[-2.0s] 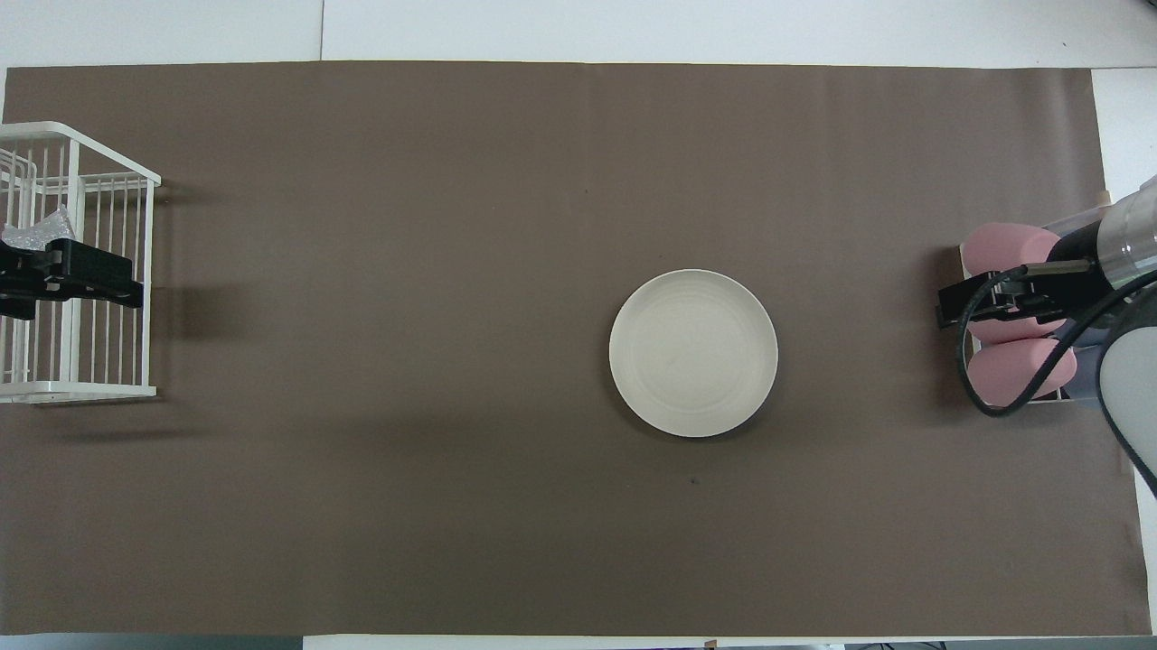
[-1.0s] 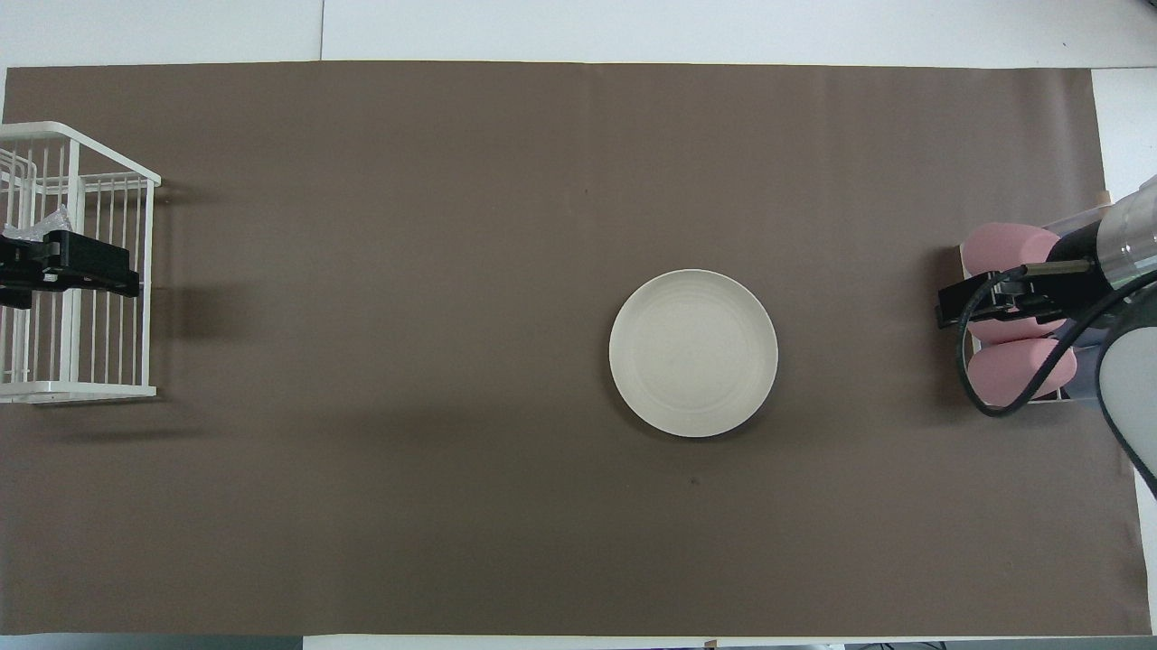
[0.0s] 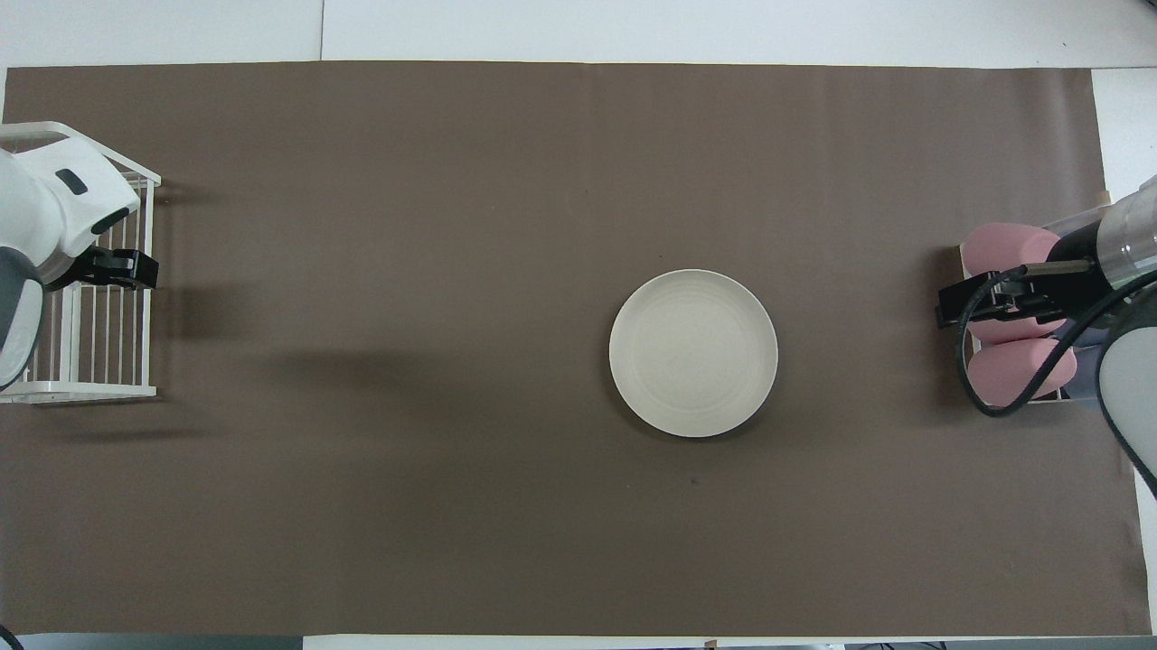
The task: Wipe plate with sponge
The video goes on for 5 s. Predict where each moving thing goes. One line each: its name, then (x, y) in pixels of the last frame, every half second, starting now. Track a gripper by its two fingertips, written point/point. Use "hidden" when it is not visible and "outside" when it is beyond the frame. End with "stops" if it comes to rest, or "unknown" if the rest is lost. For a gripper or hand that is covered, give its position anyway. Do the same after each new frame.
silver mesh sponge: hidden hidden hidden hidden hidden hidden (70, 251) (147, 253) (284, 258) (388, 303) (511, 350)
robot's left gripper: (122, 274)/(21, 253) (101, 264)/(2, 244) (102, 260)/(3, 247) (101, 254)/(3, 244) (65, 249)/(41, 247) (33, 236)/(27, 235) (78, 227)/(72, 228) (180, 222)/(176, 225) (276, 239)/(274, 243) (407, 301)/(406, 304) (511, 341)/(510, 343)
robot's right gripper: (1035, 311)/(942, 316) (1035, 311)/(942, 316) (1035, 311)/(942, 316) (1034, 311)/(942, 316) (1033, 311)/(940, 316) (1033, 311)/(940, 316) (1032, 311)/(940, 316) (1032, 313)/(939, 314) (1023, 320)/(929, 309) (1024, 325)/(930, 305) (974, 297)/(885, 268)

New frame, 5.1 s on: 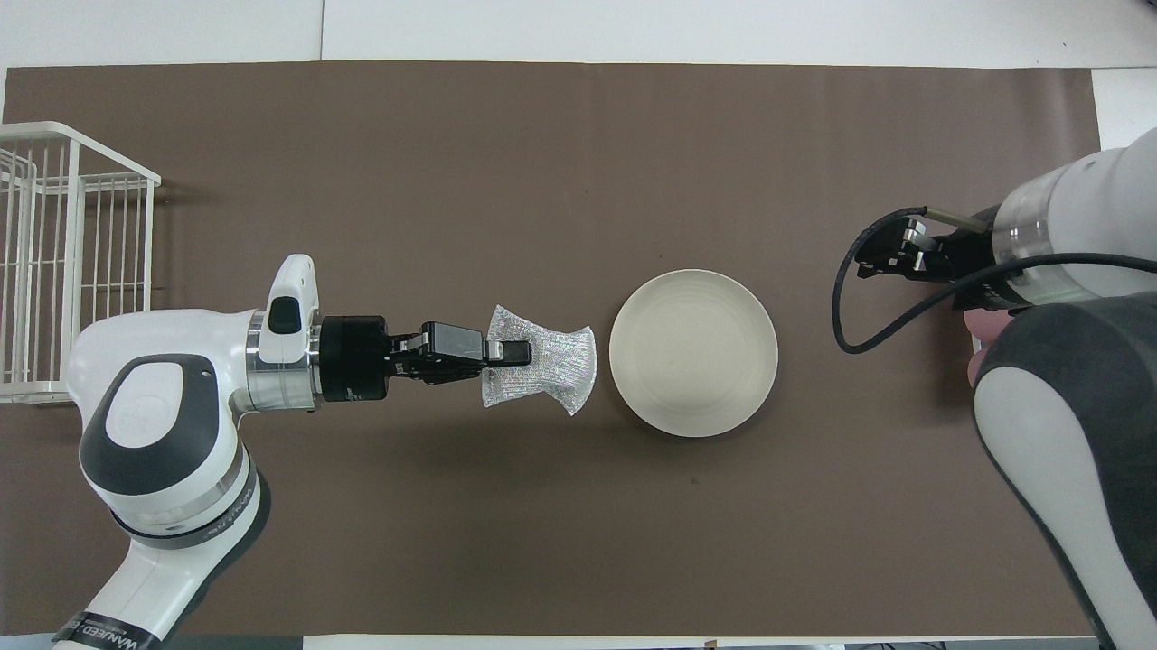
silver mesh sponge: (541, 361) (559, 376) (564, 383) (566, 386) (566, 388) (566, 388) (565, 388) (562, 388) (557, 388) (553, 388) (606, 379)
robot's left gripper: (525, 350)/(525, 351) (542, 365)/(542, 366) (549, 371)/(549, 373) (551, 376)/(551, 377) (550, 378)/(550, 379) (550, 378)/(550, 379) (550, 377)/(550, 379) (550, 377)/(550, 379) (549, 377)/(549, 378) (547, 372)/(545, 383) (535, 365)/(532, 389)
robot's right gripper: (950, 297)/(862, 267) (899, 314)/(821, 268) (871, 322)/(800, 268) (744, 378)/(698, 303) (661, 426)/(628, 342) (622, 439)/(595, 355) (604, 431)/(583, 347) (593, 426)/(579, 358) (572, 389)/(569, 379) (571, 388)/(570, 380) (635, 371)/(632, 365)

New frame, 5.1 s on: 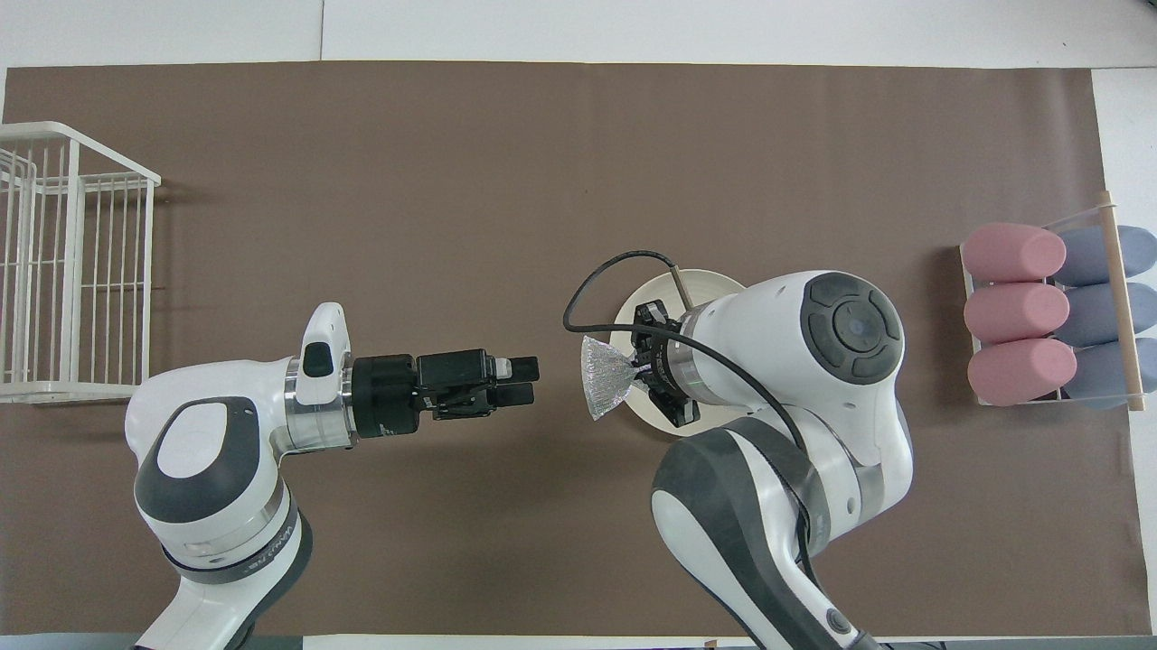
silver mesh sponge: (618, 377) (649, 379) (669, 373) (664, 375) (658, 376) (703, 356) (654, 373) (594, 373) (520, 373) (466, 389) (469, 387)
robot's left gripper: (532, 362)/(529, 386) (487, 365)/(474, 383) (444, 373)/(422, 386) (441, 355)/(418, 372) (437, 362)/(408, 376) (432, 360)/(399, 372) (432, 360)/(399, 372) (432, 359)/(399, 372) (412, 357)/(400, 377) (435, 365)/(431, 371) (449, 369)/(442, 369)
robot's right gripper: (642, 368)/(639, 361) (667, 373)/(664, 368) (698, 361)/(696, 356) (682, 369)/(680, 363) (678, 366)/(675, 360) (724, 344)/(721, 339) (663, 375)/(661, 370) (614, 362)/(613, 356) (528, 381)/(527, 373) (496, 397)/(496, 390) (502, 392)/(501, 385)

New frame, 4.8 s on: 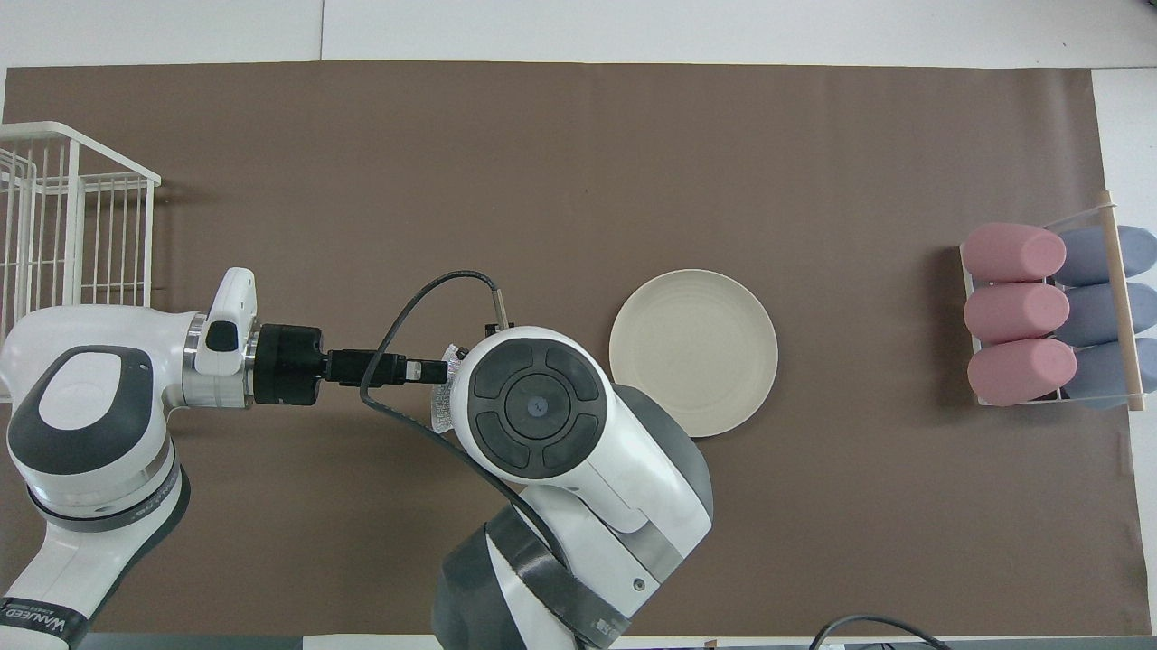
silver mesh sponge: (468, 388) (470, 385) (470, 385) (477, 384) (470, 371) (457, 358) (429, 351) (391, 364) hidden hidden hidden
robot's left gripper: (443, 370)/(436, 371) (473, 377)/(470, 377) (472, 377)/(471, 377) (469, 375)/(468, 375) (461, 363)/(460, 364) (439, 339)/(437, 339) (415, 336)/(412, 337) (349, 354)/(345, 354) (239, 360)/(234, 360) (139, 343)/(133, 343) (65, 295)/(59, 293)
robot's right gripper: (500, 394)/(500, 386) (503, 391)/(502, 383) (504, 391)/(503, 381) (561, 402)/(540, 333) (818, 385)/(744, 325) (976, 354)/(883, 327) (1037, 330)/(942, 326) (1022, 277)/(931, 281) (1041, 284)/(949, 286) (1052, 284)/(960, 289) (1055, 264)/(960, 273)

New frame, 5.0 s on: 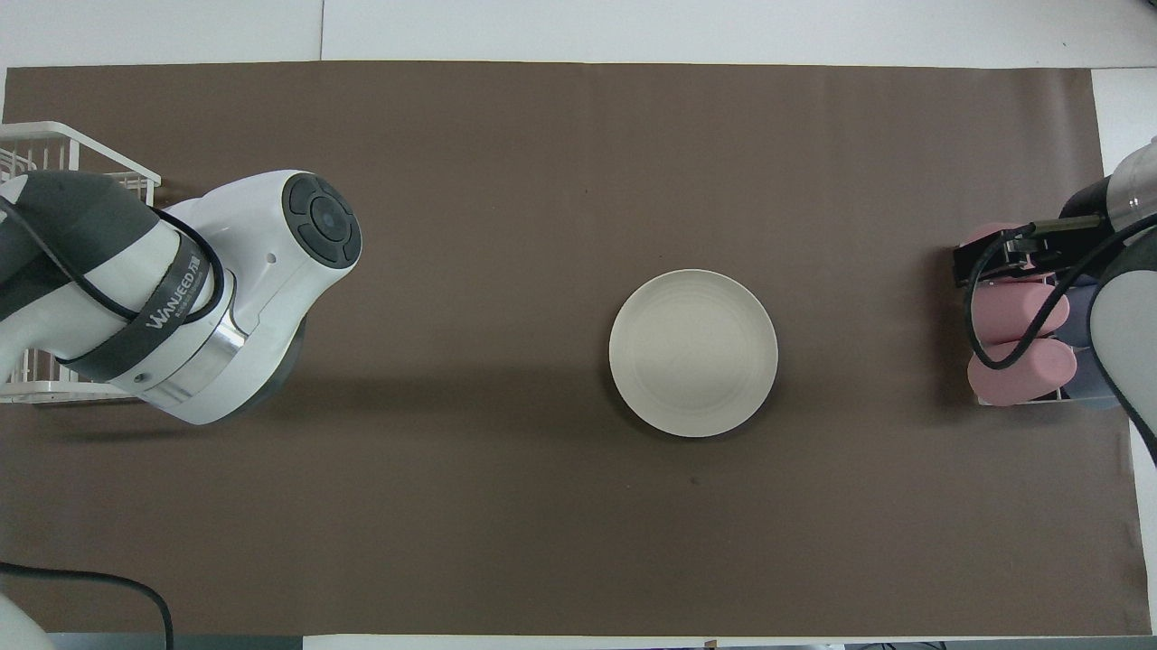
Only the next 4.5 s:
robot's left gripper: (67, 297)/(61, 295) (52, 239)/(47, 237) (47, 217)/(42, 215) (51, 219)/(46, 218) (72, 222)/(40, 213) (106, 226)/(18, 203) (134, 229)/(40, 214) (136, 229)/(30, 244) (112, 262)/(10, 296) (137, 318)/(35, 334)

